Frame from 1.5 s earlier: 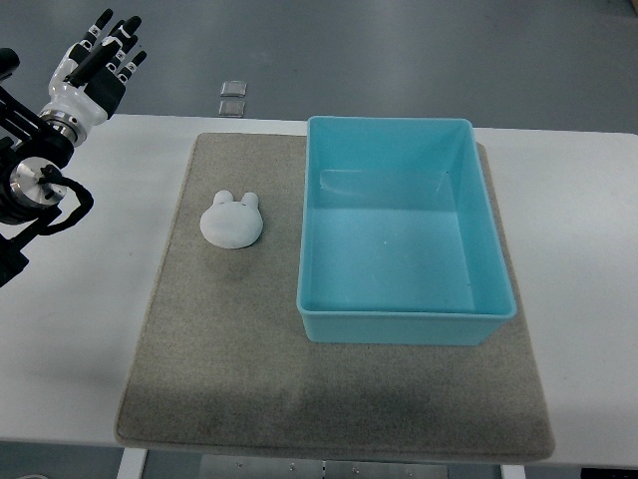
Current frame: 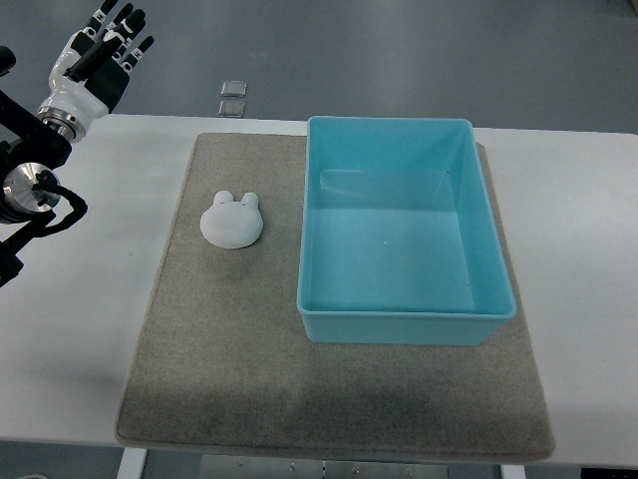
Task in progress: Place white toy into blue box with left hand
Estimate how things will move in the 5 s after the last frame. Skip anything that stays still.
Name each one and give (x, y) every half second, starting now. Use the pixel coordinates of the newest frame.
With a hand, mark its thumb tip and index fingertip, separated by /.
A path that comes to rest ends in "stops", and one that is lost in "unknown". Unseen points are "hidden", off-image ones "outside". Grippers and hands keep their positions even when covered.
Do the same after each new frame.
white plush bunny toy: (231, 222) (231, 222) (231, 222) (231, 222) (231, 222) (231, 222) (231, 222) (231, 223) (230, 223) (226, 164) (247, 114)
black and white robot hand: (142, 12)/(113, 0) (164, 77)/(148, 31) (186, 142)/(184, 62) (199, 186)/(212, 101) (209, 225)/(239, 142) (219, 242)/(256, 164) (215, 246)/(252, 181) (214, 249)/(246, 202) (216, 237)/(238, 207) (218, 178)/(231, 144) (242, 127)/(252, 81)

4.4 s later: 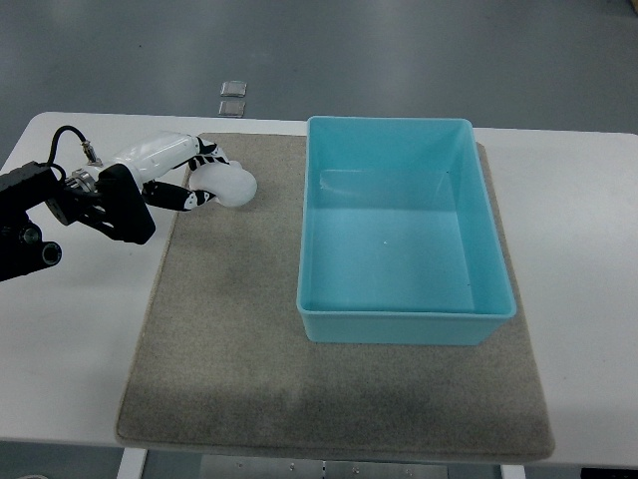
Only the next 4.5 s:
white plush bunny toy: (223, 183) (238, 102) (280, 157) (322, 212) (359, 254) (383, 253) (401, 252) stops
black and white robot hand: (214, 196)/(228, 164) (232, 117)/(239, 76) (278, 161)/(298, 100) (324, 204)/(357, 123) (343, 215)/(375, 125) (275, 118)/(260, 55) (217, 45)/(168, 3) (193, 53)/(154, 24) (172, 61)/(139, 46) (164, 65)/(134, 52)

